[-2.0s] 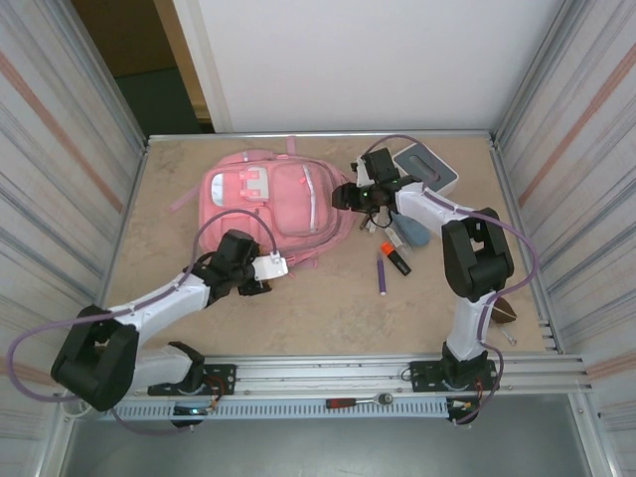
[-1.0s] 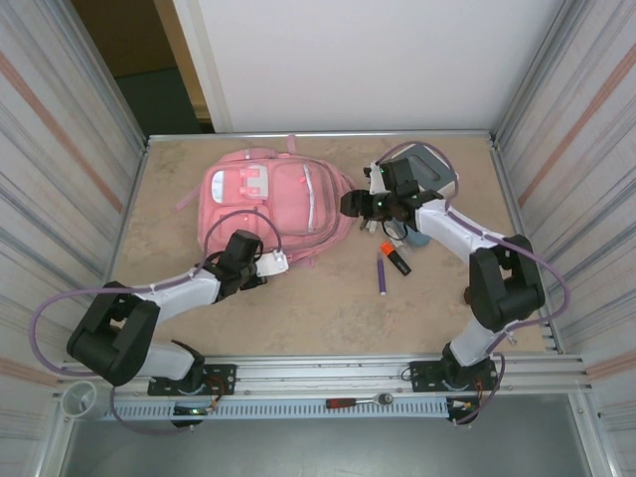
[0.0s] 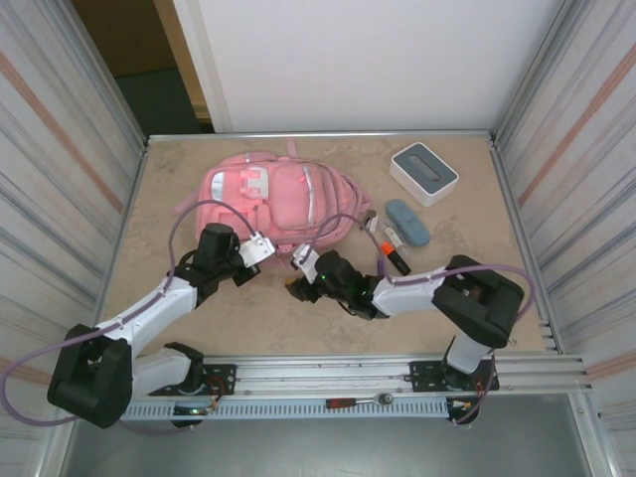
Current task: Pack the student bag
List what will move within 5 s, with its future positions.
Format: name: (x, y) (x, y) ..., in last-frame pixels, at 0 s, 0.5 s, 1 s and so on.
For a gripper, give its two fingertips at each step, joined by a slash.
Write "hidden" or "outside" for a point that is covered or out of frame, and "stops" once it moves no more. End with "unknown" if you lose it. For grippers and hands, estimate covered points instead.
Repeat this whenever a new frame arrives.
pink backpack: (278, 204) (278, 204) (278, 204) (278, 205) (277, 206) (277, 212) (273, 212) (266, 212) (255, 215) (250, 218) (248, 221)
robot's left gripper: (260, 254)/(261, 254) (262, 255)/(263, 256) (262, 255)/(263, 256) (262, 255)/(262, 256) (257, 253)/(257, 254) (285, 248)/(291, 269) (294, 250)/(296, 258) (277, 252)/(278, 256) (266, 250)/(273, 270) (300, 248)/(304, 263) (293, 256)/(293, 257)
robot's right gripper: (288, 279)/(300, 265) (281, 271)/(292, 259) (282, 259)/(284, 257) (296, 262)/(296, 262) (327, 259)/(327, 259) (321, 266)/(321, 266) (318, 266)/(319, 266) (339, 252)/(339, 252) (330, 248)/(330, 248) (316, 255)/(317, 255) (323, 257)/(323, 256)

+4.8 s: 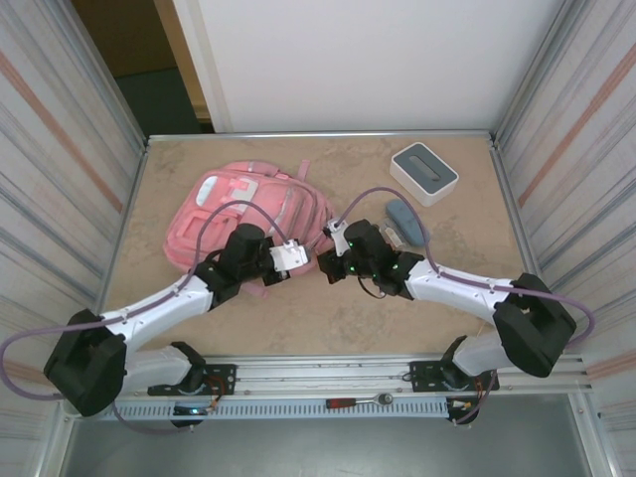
pink backpack: (248, 220) (248, 222) (244, 219) (240, 219) (239, 221) (237, 223) (236, 224) (235, 226) stops
robot's left gripper: (297, 253)/(297, 254) (287, 260)/(287, 262) (264, 244)/(273, 261) (291, 248)/(298, 265) (288, 255)/(288, 256) (271, 256)/(272, 258) (276, 258)/(280, 267) (285, 257)/(287, 261) (282, 260)/(282, 262) (270, 235)/(285, 256) (277, 223)/(289, 237)
robot's right gripper: (319, 257)/(319, 257) (333, 250)/(333, 250) (319, 246)/(320, 246) (308, 249)/(308, 249) (317, 245)/(317, 245) (312, 235)/(312, 235) (308, 244)/(308, 244) (304, 248)/(304, 248) (301, 251)/(301, 251) (307, 255)/(307, 255) (308, 256)/(308, 256)

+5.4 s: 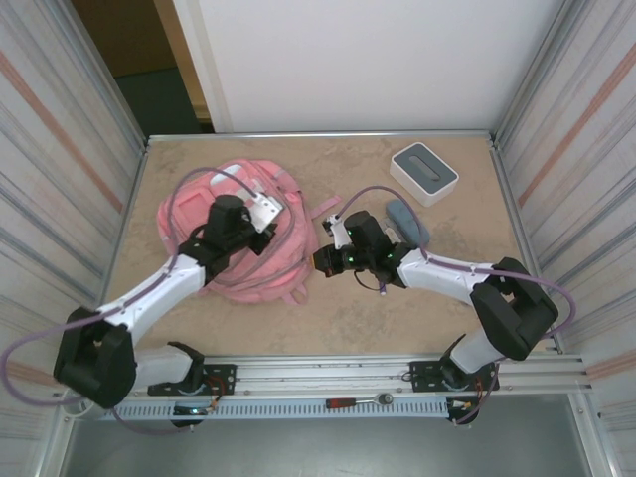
robot's left gripper: (274, 219)/(276, 220) (264, 214)/(266, 215) (260, 214)/(261, 215) (260, 215)/(262, 216) (260, 214)/(261, 215) (257, 213)/(261, 215) (263, 231)/(277, 245) (281, 257)/(290, 270) (285, 263)/(286, 264) (279, 266)/(280, 268) (259, 251)/(275, 268)
robot's right gripper: (313, 258)/(313, 258) (309, 258)/(309, 258) (318, 250)/(318, 250) (308, 260)/(308, 260) (295, 269)/(295, 269) (303, 259)/(303, 259) (304, 256)/(304, 256) (306, 253)/(306, 253) (312, 245)/(312, 245) (329, 223)/(329, 223) (321, 222)/(321, 222)

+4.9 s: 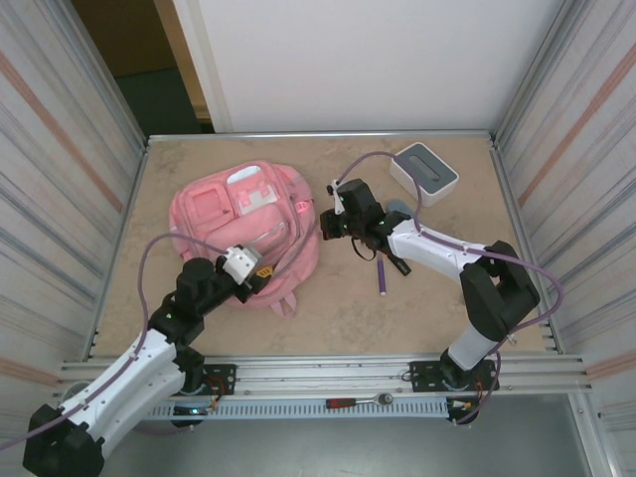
pink backpack: (244, 233) (240, 238) (238, 241) (241, 244) (242, 245) (242, 238) (242, 227) (243, 220) stops
robot's left gripper: (256, 252)/(271, 267) (283, 246)/(295, 259) (274, 257)/(274, 258) (280, 267)/(280, 268) (282, 268)/(282, 269) (255, 249)/(257, 251) (201, 232)/(219, 226) (231, 246)/(261, 245) (238, 245)/(274, 247) (246, 240)/(283, 242) (260, 247)/(288, 249)
robot's right gripper: (323, 219)/(323, 219) (311, 230)/(311, 230) (315, 230)/(315, 230) (318, 214)/(334, 214) (300, 208)/(309, 213) (323, 217)/(323, 217) (280, 261)/(291, 261) (300, 231)/(322, 227) (328, 219)/(360, 216) (341, 211)/(374, 207) (318, 220)/(347, 218)

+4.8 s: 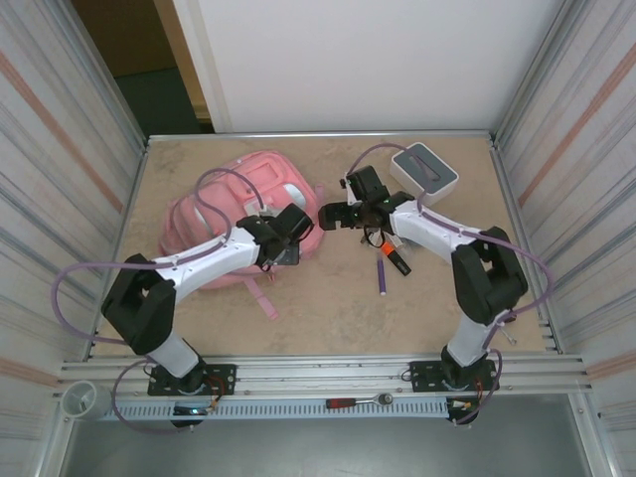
pink backpack: (243, 220) (244, 220) (244, 220) (244, 220) (243, 220) (242, 220) (244, 220) (246, 220) (252, 218) (263, 217) (267, 217)
robot's left gripper: (254, 250)/(287, 252) (260, 250)/(278, 251) (261, 252)/(268, 252) (260, 255)/(268, 256) (262, 256)/(265, 256) (262, 257)/(264, 257) (259, 255)/(261, 256) (258, 255)/(259, 255) (263, 255)/(264, 255) (242, 257)/(243, 257) (271, 255)/(297, 256)
robot's right gripper: (325, 219)/(356, 215) (314, 222)/(342, 221) (314, 222)/(342, 221) (315, 222)/(343, 222) (315, 222)/(341, 224) (313, 229)/(333, 233) (323, 228)/(323, 228) (325, 226)/(325, 226) (330, 224)/(330, 224) (347, 217)/(347, 217) (345, 217)/(345, 217)

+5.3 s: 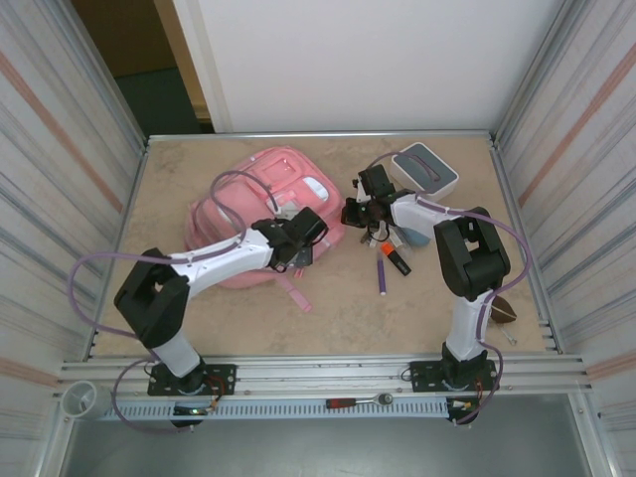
pink backpack: (266, 217) (266, 217) (265, 217) (264, 217) (265, 216) (269, 215) (269, 215) (271, 216) (275, 216) (278, 217) (280, 217)
robot's left gripper: (275, 252)/(302, 253) (275, 256)/(287, 257) (278, 255)/(283, 256) (277, 255)/(278, 255) (251, 263)/(252, 263) (261, 251)/(262, 251) (266, 250)/(267, 250) (263, 251)/(264, 251) (243, 253)/(244, 253) (264, 251)/(265, 251) (270, 249)/(270, 249)
robot's right gripper: (343, 218)/(343, 218) (343, 218)/(343, 218) (341, 219)/(341, 219) (343, 219)/(343, 219) (343, 216)/(343, 216) (343, 205)/(358, 207) (310, 241)/(331, 248) (323, 239)/(323, 239) (334, 232)/(334, 232) (330, 210)/(337, 213) (317, 243)/(338, 253)

